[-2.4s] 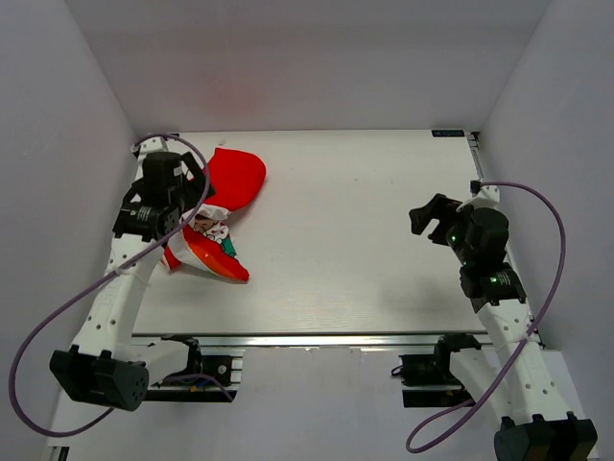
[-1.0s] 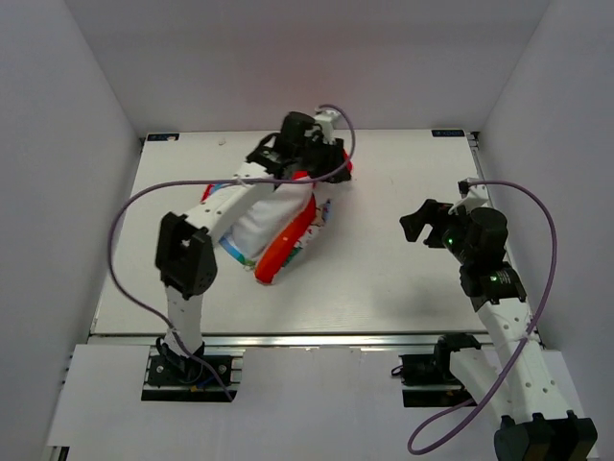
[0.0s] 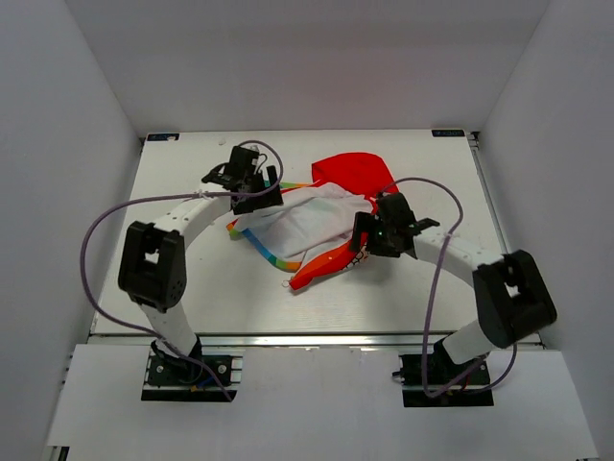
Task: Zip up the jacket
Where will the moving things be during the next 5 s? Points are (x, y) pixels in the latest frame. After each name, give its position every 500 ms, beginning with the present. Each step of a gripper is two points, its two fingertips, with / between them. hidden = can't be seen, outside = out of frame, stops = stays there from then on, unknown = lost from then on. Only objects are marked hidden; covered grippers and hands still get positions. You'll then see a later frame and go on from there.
rainbow and white jacket with red hood: (319, 217) (321, 209) (329, 208) (333, 207) (333, 207) (334, 207) (337, 210) (349, 225) (352, 224) (354, 206) (340, 205)
robot's left gripper: (252, 209)/(280, 202) (273, 223)/(297, 217) (301, 241)/(328, 240) (250, 258)/(279, 249) (255, 274)/(278, 266) (281, 263)/(281, 263) (280, 198)/(280, 198) (307, 234)/(308, 234) (361, 212)/(361, 212) (336, 180)/(337, 180) (324, 187)/(345, 182)
robot's right gripper: (350, 249)/(375, 252) (364, 210)/(389, 215) (382, 194)/(408, 196) (355, 262)/(382, 258) (366, 267)/(381, 267) (386, 268)/(386, 268) (396, 256)/(396, 256) (423, 250)/(423, 250) (446, 262)/(446, 262) (476, 228)/(476, 228) (433, 204)/(433, 204)

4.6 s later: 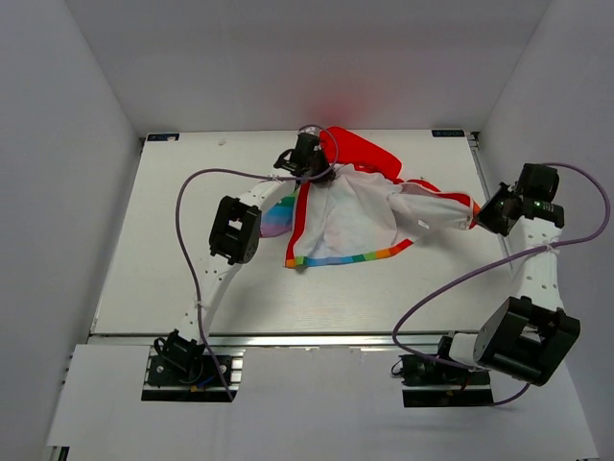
rainbow and white jacket with red hood: (355, 202) (335, 206) (328, 206) (328, 206) (328, 206) (335, 202) (346, 198) (340, 201) (340, 202) (341, 202) (355, 196)
robot's left gripper: (331, 175)/(332, 175) (317, 193)/(340, 188) (248, 201)/(277, 191) (306, 240)/(332, 240) (329, 266)/(346, 268) (347, 266)/(347, 266) (328, 278)/(328, 278) (306, 271)/(306, 271) (304, 241)/(304, 241) (315, 232)/(315, 232) (316, 227)/(316, 227)
robot's right gripper: (476, 220)/(476, 220) (409, 201)/(409, 201) (326, 266)/(340, 260) (393, 196)/(415, 203) (395, 178)/(402, 182) (404, 162)/(404, 162) (313, 153)/(318, 151) (321, 163)/(347, 157) (340, 179)/(362, 183) (346, 177)/(349, 178) (395, 156)/(395, 156)

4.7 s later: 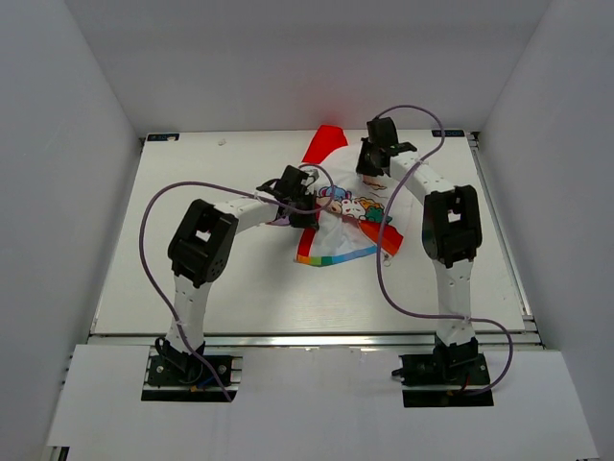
rainbow and white jacket with red hood: (344, 199) (365, 193) (365, 194) (365, 195) (360, 196) (336, 197) (306, 199) (313, 204) (319, 208) stops
robot's left gripper: (317, 227)/(317, 227) (316, 228)/(316, 228) (312, 217)/(314, 217) (282, 202)/(290, 201) (259, 209)/(283, 208) (206, 208)/(230, 201) (212, 213)/(240, 205) (212, 239)/(239, 226) (207, 274)/(233, 258) (234, 259)/(234, 259) (266, 218)/(266, 218)
robot's right gripper: (361, 171)/(361, 171) (443, 155)/(449, 157) (433, 160)/(460, 170) (395, 210)/(423, 217) (394, 215)/(421, 222) (372, 222)/(399, 226) (337, 227)/(363, 227) (345, 247)/(370, 249) (353, 254)/(380, 254) (362, 235)/(390, 236) (376, 250)/(405, 252)

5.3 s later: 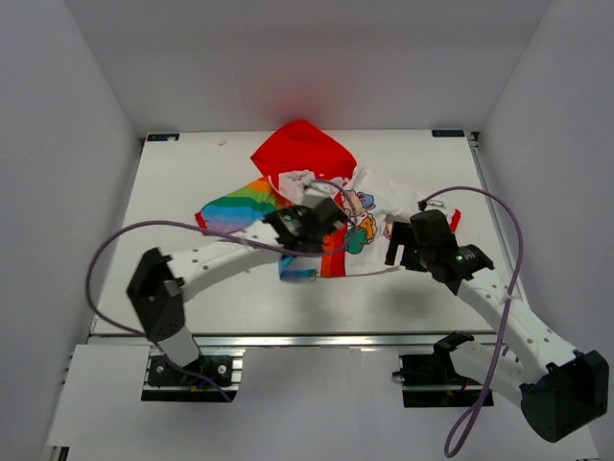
rainbow and white jacket with red hood: (321, 208) (319, 219) (318, 220) (318, 220) (319, 220) (320, 220) (322, 224) stops
robot's left gripper: (307, 243)/(307, 243) (291, 307)/(319, 323) (262, 268)/(293, 264) (277, 248)/(304, 239) (292, 240)/(318, 232) (299, 242)/(323, 234) stops
robot's right gripper: (388, 255)/(418, 260) (386, 266)/(415, 269) (353, 275)/(380, 270) (326, 273)/(348, 270) (336, 275)/(338, 275) (349, 281)/(349, 281) (350, 309)/(368, 304) (350, 303)/(370, 299) (348, 308)/(367, 304) (346, 305)/(365, 301) (344, 303)/(365, 300)

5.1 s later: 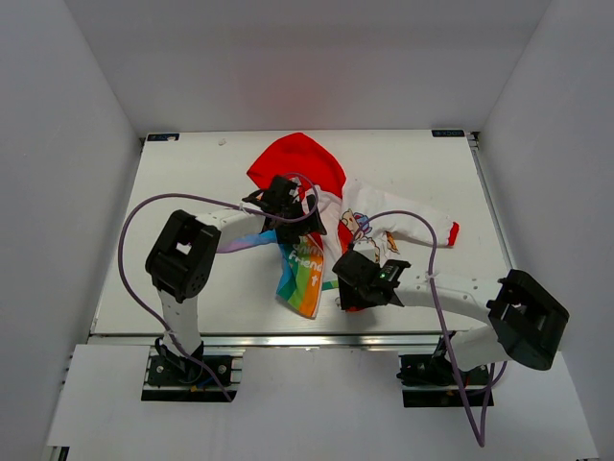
robot's left gripper: (299, 241)/(324, 233) (299, 241)/(324, 233) (295, 241)/(321, 236) (290, 232)/(317, 231) (286, 290)/(315, 297) (281, 305)/(310, 312) (282, 307)/(308, 312) (297, 309)/(316, 313) (315, 312)/(315, 312) (318, 253)/(318, 253) (315, 230)/(315, 230)
robot's right gripper: (344, 303)/(365, 300) (345, 303)/(362, 301) (350, 299)/(350, 299) (353, 277)/(353, 277) (355, 281)/(355, 281) (358, 285)/(358, 285) (359, 287)/(359, 287) (362, 288)/(362, 288) (365, 288)/(365, 288) (353, 274)/(353, 274) (344, 251)/(344, 251)

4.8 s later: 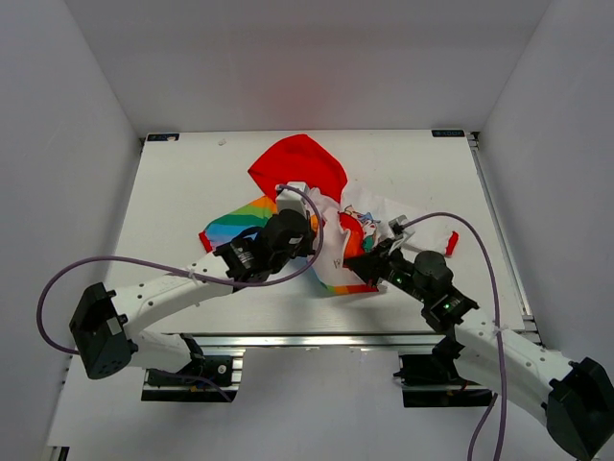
robot's left gripper: (313, 232)/(313, 232) (322, 227)/(322, 227) (325, 232)/(325, 232) (328, 240)/(328, 240) (324, 233)/(324, 233) (326, 228)/(326, 228) (328, 230)/(328, 230) (329, 230)/(329, 230) (329, 233)/(329, 233) (330, 237)/(330, 237) (329, 249)/(329, 249)
robot's right gripper: (345, 258)/(345, 258) (337, 251)/(337, 251) (336, 244)/(336, 244) (347, 226)/(347, 226) (345, 236)/(345, 236) (342, 239)/(342, 239) (343, 236)/(343, 236) (344, 235)/(344, 235) (344, 234)/(344, 234) (343, 230)/(343, 230) (340, 235)/(340, 235)

